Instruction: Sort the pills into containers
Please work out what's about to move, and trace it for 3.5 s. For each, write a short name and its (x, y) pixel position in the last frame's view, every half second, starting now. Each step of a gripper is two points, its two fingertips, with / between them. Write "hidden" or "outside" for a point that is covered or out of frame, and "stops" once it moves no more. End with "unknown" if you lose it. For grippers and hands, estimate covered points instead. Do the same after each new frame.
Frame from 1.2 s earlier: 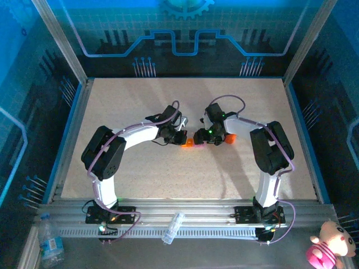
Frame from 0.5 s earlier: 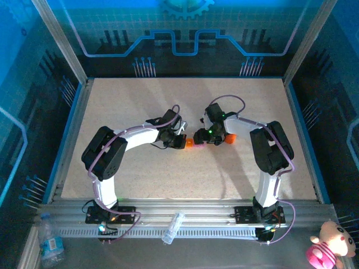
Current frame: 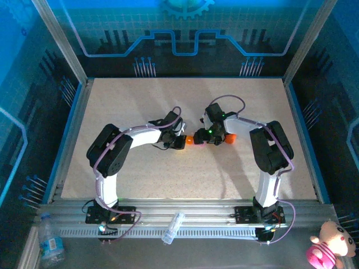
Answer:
orange pill bottle: (231, 133) (231, 133) (231, 133) (231, 133) (231, 133) (229, 133) (224, 132) (223, 132)
robot's left gripper: (182, 147)/(182, 147) (182, 144)/(182, 144) (182, 130)/(184, 131) (158, 112)/(177, 115) (119, 116)/(140, 117) (116, 130)/(136, 132) (118, 127)/(137, 128) (117, 124)/(136, 125)
robot's right gripper: (196, 143)/(206, 143) (196, 142)/(207, 142) (198, 136)/(209, 137) (203, 110)/(221, 109) (246, 109)/(266, 115) (246, 129)/(265, 132) (235, 127)/(254, 126) (235, 125)/(254, 124)

